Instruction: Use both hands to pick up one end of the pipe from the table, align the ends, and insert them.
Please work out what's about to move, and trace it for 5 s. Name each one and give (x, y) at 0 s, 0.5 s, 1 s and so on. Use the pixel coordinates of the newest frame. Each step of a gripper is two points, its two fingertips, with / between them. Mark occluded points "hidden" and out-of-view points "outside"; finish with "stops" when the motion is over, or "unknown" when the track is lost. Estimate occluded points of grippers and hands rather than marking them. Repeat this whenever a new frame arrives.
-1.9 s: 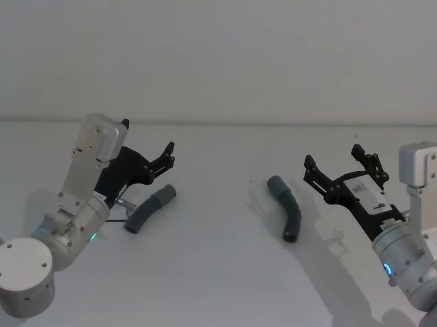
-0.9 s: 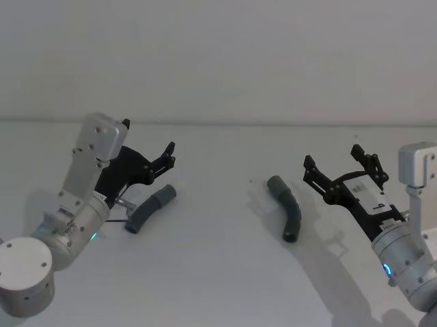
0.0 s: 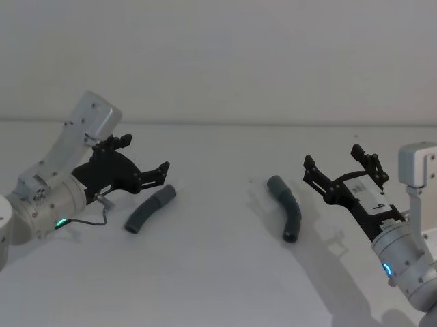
robot's left gripper: (131, 136)/(167, 164) (135, 150)/(168, 179) (131, 162)/(163, 189) (133, 170)/(165, 196) (136, 174)/(167, 199) (138, 175)/(168, 200) (142, 178)/(172, 201) (143, 180)/(172, 204) (143, 181)/(172, 203) (150, 185)/(167, 198) (152, 188)/(163, 195)

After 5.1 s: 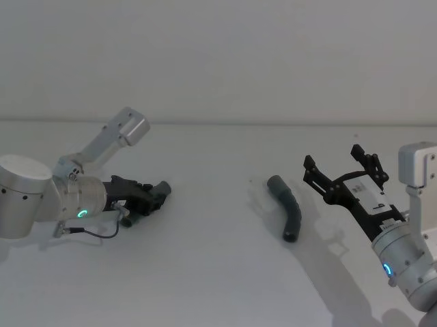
robot's right gripper: (308, 159)/(354, 148) (308, 159)/(354, 148) (296, 164)/(340, 150) (281, 182)/(322, 165) (276, 194)/(315, 178) (273, 201)/(312, 186) (272, 205)/(310, 191) (272, 210)/(310, 196) (274, 211)/(309, 198) (277, 211)/(308, 199) (279, 211)/(307, 201)

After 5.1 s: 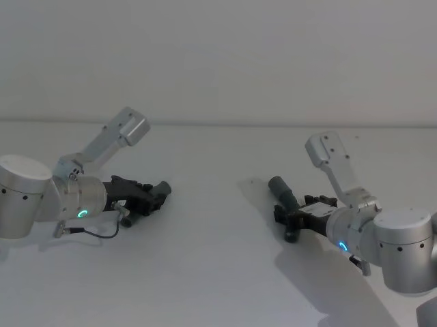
gray pipe with white connector: (147, 201) (147, 201) (147, 201) (147, 201) (147, 201) (147, 196) (147, 182) (147, 168) (148, 154) (149, 151) (151, 158)
gray corrugated pipe: (290, 207) (290, 207) (290, 207) (291, 207) (293, 207) (293, 203) (294, 193) (295, 183) (290, 176) (281, 183) (268, 193)
robot's left gripper: (152, 188)/(163, 195) (152, 188)/(163, 195) (152, 188)/(163, 195) (152, 188)/(163, 195) (152, 188)/(163, 195) (152, 188)/(163, 195) (151, 182)/(162, 190) (151, 156)/(161, 166) (156, 138)/(165, 150) (159, 137)/(165, 152) (163, 145)/(165, 162)
robot's right gripper: (279, 211)/(306, 201) (281, 211)/(305, 202) (283, 210)/(303, 203) (285, 210)/(301, 204) (287, 209)/(300, 204) (288, 209)/(299, 204) (288, 207)/(299, 203) (290, 185)/(302, 180) (284, 176)/(295, 170) (274, 185)/(283, 176) (263, 199)/(270, 187)

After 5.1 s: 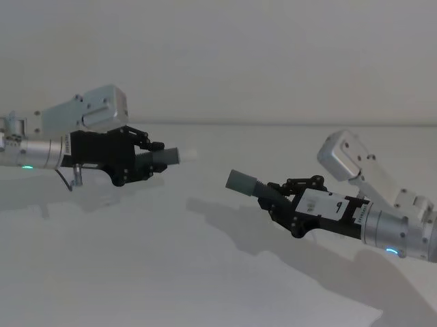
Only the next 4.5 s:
gray pipe with white connector: (151, 159) (156, 168) (163, 174) (165, 177) (166, 179) (167, 181) (169, 183) (172, 186) (174, 190) (174, 191)
gray corrugated pipe: (266, 195) (261, 198) (258, 202) stops
robot's left gripper: (164, 147)/(166, 164) (171, 156)/(171, 174) (178, 163)/(176, 181) (180, 166)/(178, 184) (180, 169)/(179, 187) (182, 171)/(180, 189) (185, 173)/(182, 191) (188, 176)/(185, 194) (190, 180)/(187, 198) (189, 180)/(186, 199)
robot's right gripper: (261, 201)/(268, 189) (258, 207)/(264, 194) (255, 211)/(261, 198) (254, 211)/(260, 198) (254, 210)/(260, 197) (254, 208)/(260, 195) stops

